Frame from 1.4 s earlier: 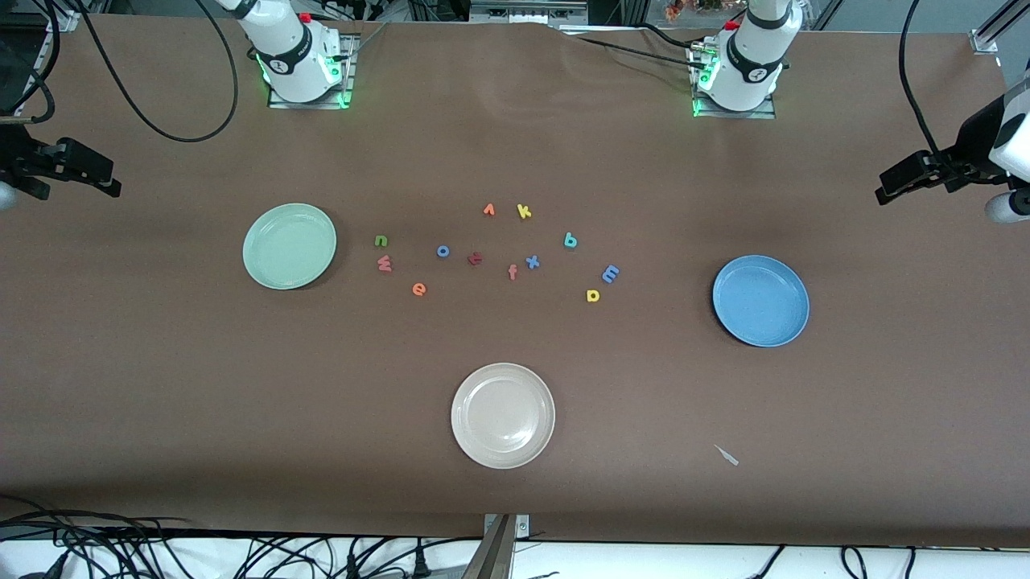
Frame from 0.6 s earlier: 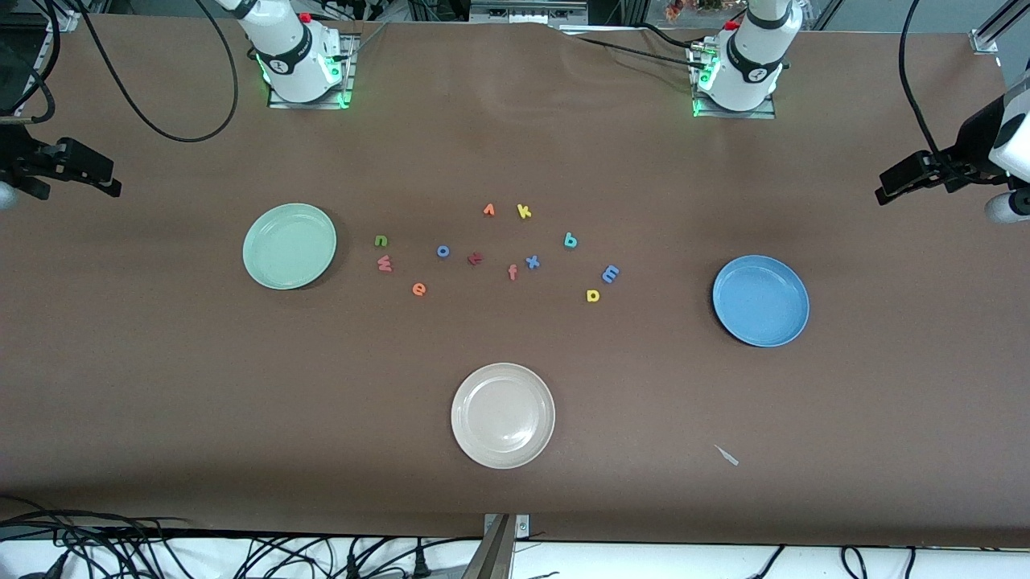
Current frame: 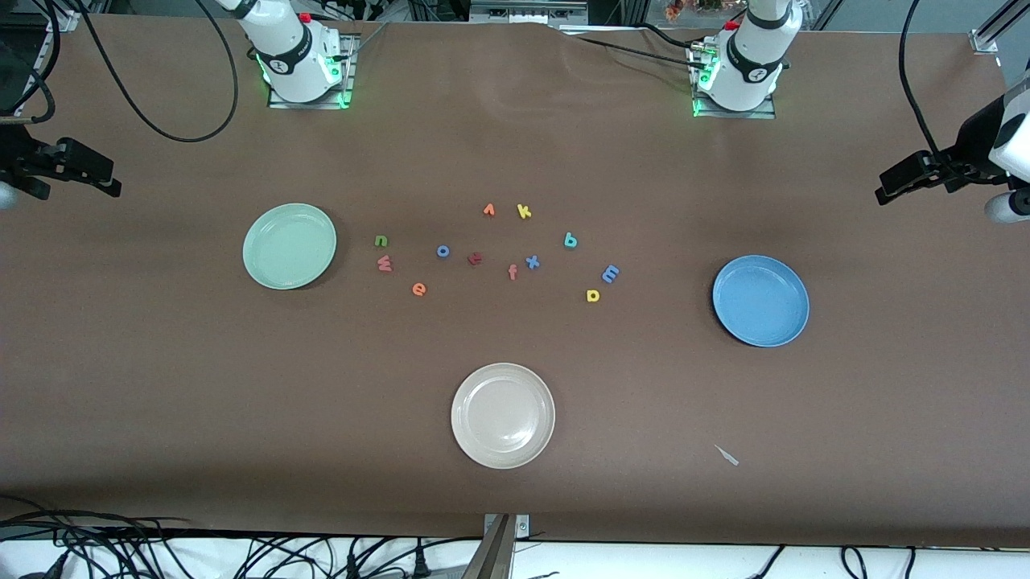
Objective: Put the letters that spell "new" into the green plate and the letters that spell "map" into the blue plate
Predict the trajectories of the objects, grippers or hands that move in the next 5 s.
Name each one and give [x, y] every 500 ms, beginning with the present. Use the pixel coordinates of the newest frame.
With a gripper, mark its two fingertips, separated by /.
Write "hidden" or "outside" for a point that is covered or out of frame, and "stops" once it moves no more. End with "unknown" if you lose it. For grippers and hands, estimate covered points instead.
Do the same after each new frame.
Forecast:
pink letter w: [385, 264] [385, 264] [385, 264] [385, 264] [385, 264] [385, 264] hidden hidden hidden [299, 253] hidden
robot's left gripper: [879, 198]/[941, 187] [876, 201]/[939, 190] [789, 254]/[844, 249] [654, 262]/[702, 269] [585, 282]/[629, 284] [571, 291]/[612, 291] [573, 295]/[610, 295] [579, 295]/[603, 295] [585, 296]/[599, 296] [601, 298]/[614, 299] [684, 290]/[696, 295]
robot's right gripper: [51, 194]/[116, 191] [56, 189]/[121, 186] [142, 210]/[200, 200] [266, 259]/[315, 249] [337, 259]/[380, 254] [359, 265]/[395, 260] [373, 267]/[394, 264] [379, 268]/[390, 266] [311, 267]/[323, 264] [289, 255]/[304, 252] [296, 249]/[338, 245]

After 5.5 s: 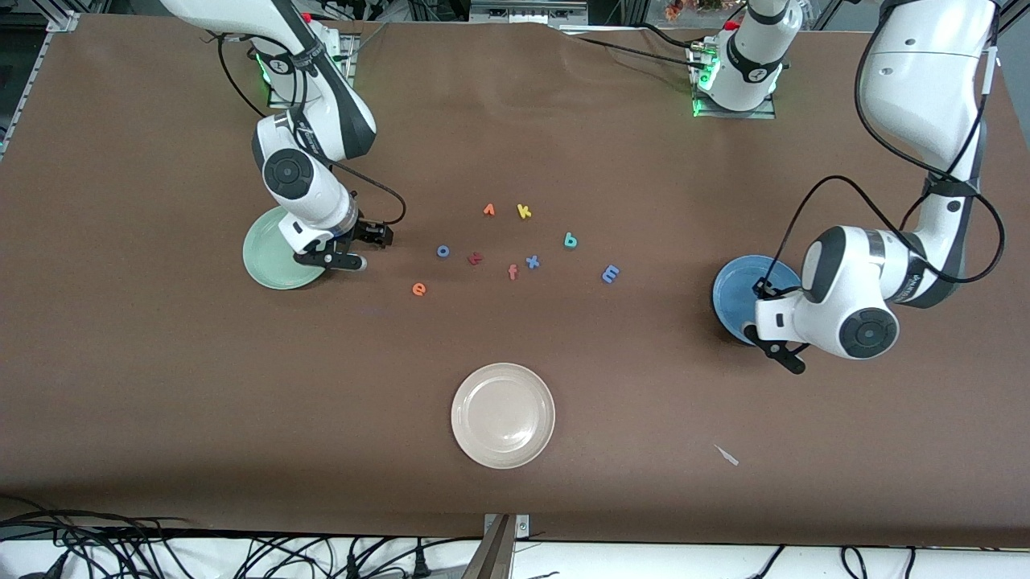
green letter n: hidden [381, 241] hidden hidden hidden [293, 227] hidden hidden [293, 227] [293, 227] hidden
robot's left gripper: [762, 295]/[773, 303] [743, 292]/[764, 310] [662, 284]/[698, 308] [606, 261]/[641, 282] [594, 258]/[629, 274] [591, 261]/[623, 277] [601, 271]/[612, 276] [646, 288]/[657, 292] [728, 287]/[739, 294] [752, 280]/[770, 297] [671, 273]/[711, 290]
robot's right gripper: [346, 241]/[383, 245] [363, 241]/[388, 245] [368, 243]/[391, 246] [373, 244]/[384, 245] [299, 235]/[311, 234] [282, 227]/[301, 225] [280, 241]/[323, 237] [353, 272]/[394, 280] [400, 290]/[427, 299] [409, 287]/[430, 294] [411, 291]/[422, 294]

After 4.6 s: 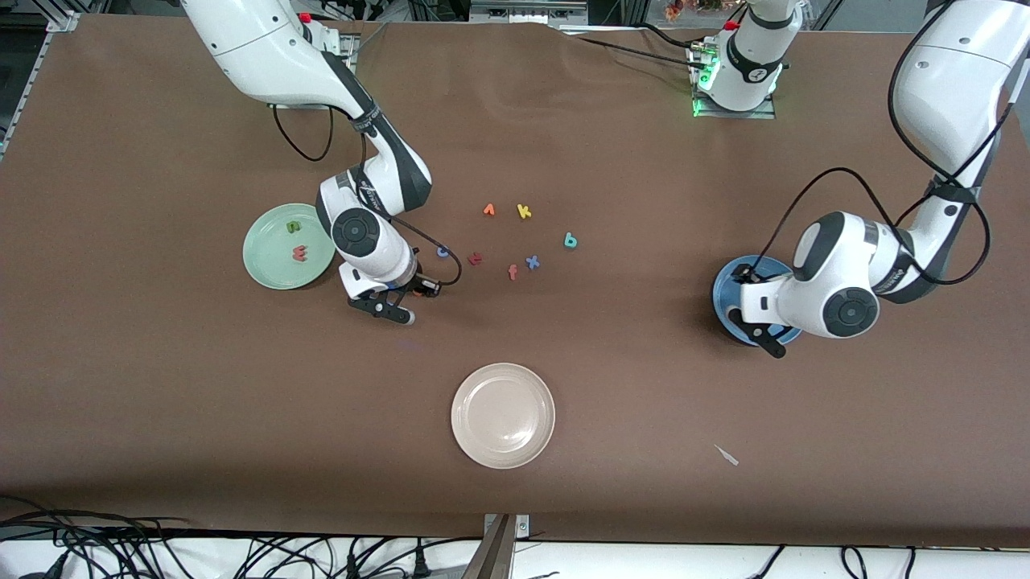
teal letter p: [570, 240] [570, 240] hidden hidden hidden hidden hidden hidden hidden hidden [769, 286]
robot's left gripper: [740, 279]/[764, 299] [649, 272]/[690, 285] [584, 253]/[624, 255] [551, 237]/[590, 234] [548, 235]/[582, 235] [555, 237]/[575, 237] [567, 239]/[578, 239] [651, 258]/[663, 260] [741, 277]/[752, 283] [756, 281]/[783, 298] [797, 279]/[842, 299]
robot's right gripper: [411, 288]/[429, 294] [401, 289]/[412, 292] [302, 266]/[315, 266] [269, 247]/[281, 246] [254, 248]/[285, 245] [230, 255]/[278, 247] [151, 260]/[209, 254] [46, 199]/[117, 196] [56, 200]/[119, 198] [74, 202]/[137, 199] [105, 201]/[168, 194]

